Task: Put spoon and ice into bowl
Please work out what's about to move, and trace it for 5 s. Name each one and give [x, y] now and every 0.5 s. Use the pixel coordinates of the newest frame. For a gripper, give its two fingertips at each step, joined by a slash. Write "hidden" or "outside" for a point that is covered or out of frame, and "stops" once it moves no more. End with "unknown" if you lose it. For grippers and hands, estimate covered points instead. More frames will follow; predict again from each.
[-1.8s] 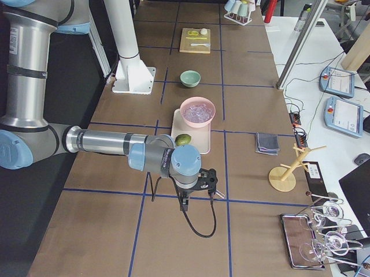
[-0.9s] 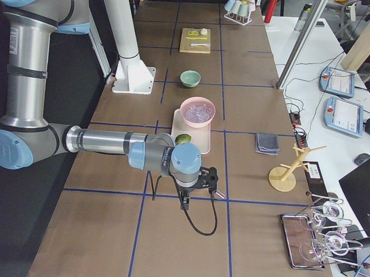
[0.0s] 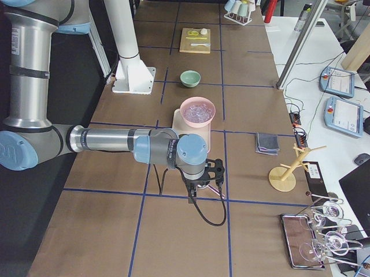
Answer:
robot's left gripper: outside [209, 7]/[206, 11] [205, 19]/[204, 24] [203, 31]/[202, 36] [202, 36]/[201, 42] [202, 39]/[201, 45] [202, 41]/[201, 46] [201, 42]/[200, 47] stops
robot's right gripper: [193, 176]/[193, 197] [203, 168]/[204, 190] [204, 163]/[205, 184] [206, 156]/[207, 176] [211, 148]/[211, 167] [215, 140]/[214, 159] [216, 138]/[215, 157] stops

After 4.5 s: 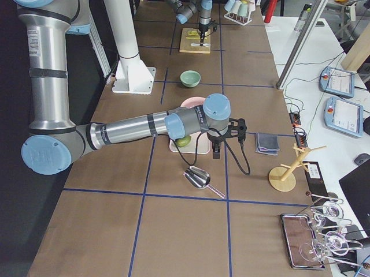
robot's left gripper: [201, 44]/[200, 46] [200, 44]/[200, 45] [203, 42]/[203, 43] [202, 50]/[203, 50] [193, 63]/[194, 64] [192, 73]/[192, 74] [190, 74]/[190, 75] [187, 75]/[188, 76] [187, 66]/[190, 72] [194, 50]/[197, 56] [199, 32]/[200, 38]
robot's right gripper: [217, 136]/[216, 155] [217, 136]/[217, 155] [218, 133]/[218, 152] [219, 122]/[218, 140] [218, 103]/[215, 119] [215, 89]/[211, 104] [214, 86]/[211, 100] [213, 85]/[209, 99] [211, 84]/[208, 97] [209, 87]/[206, 100] [204, 95]/[203, 107]

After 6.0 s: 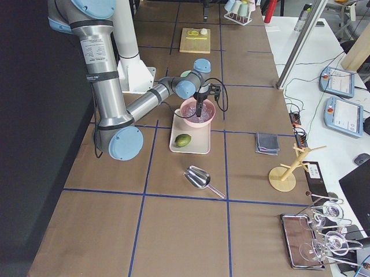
clear ice cube: [198, 115] [198, 115] [198, 115] [198, 115] [198, 115] [198, 115] [198, 115] [198, 114] [198, 108] [199, 95] [197, 80]
robot's left gripper: [204, 16]/[204, 22] [203, 14]/[204, 21] [203, 14]/[204, 21] [203, 14]/[204, 20] [203, 14]/[204, 20] [203, 14]/[204, 21] [203, 14]/[204, 20] [203, 14]/[204, 21] [203, 14]/[203, 20] [202, 13]/[202, 20] [205, 2]/[202, 8]
robot's right gripper: [200, 105]/[198, 116] [199, 107]/[198, 117] [199, 109]/[198, 117] [199, 109]/[198, 116] [199, 109]/[199, 115] [199, 110]/[199, 115] [199, 111]/[198, 116] [199, 111]/[198, 116] [199, 106]/[198, 110] [199, 92]/[198, 96] [198, 76]/[198, 80]

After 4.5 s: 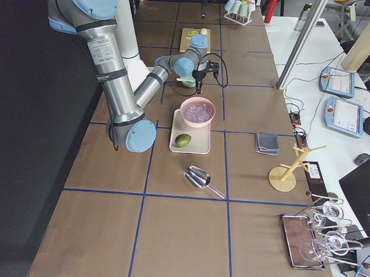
clear ice cube: [199, 93] [197, 79] [195, 76] [192, 74] [191, 73] hidden hidden hidden hidden hidden hidden
robot's left gripper: [202, 13]/[202, 19] [205, 1]/[202, 7] outside/[201, 3] outside outside outside outside outside stops
robot's right gripper: [199, 90]/[198, 94] [198, 75]/[198, 79] [193, 72]/[193, 75] [191, 70]/[191, 74] [192, 64]/[192, 72] [204, 64]/[204, 74] [215, 80]/[218, 92] [218, 113]/[224, 126] [209, 147]/[214, 165] [206, 175]/[210, 195] [204, 178]/[207, 199]

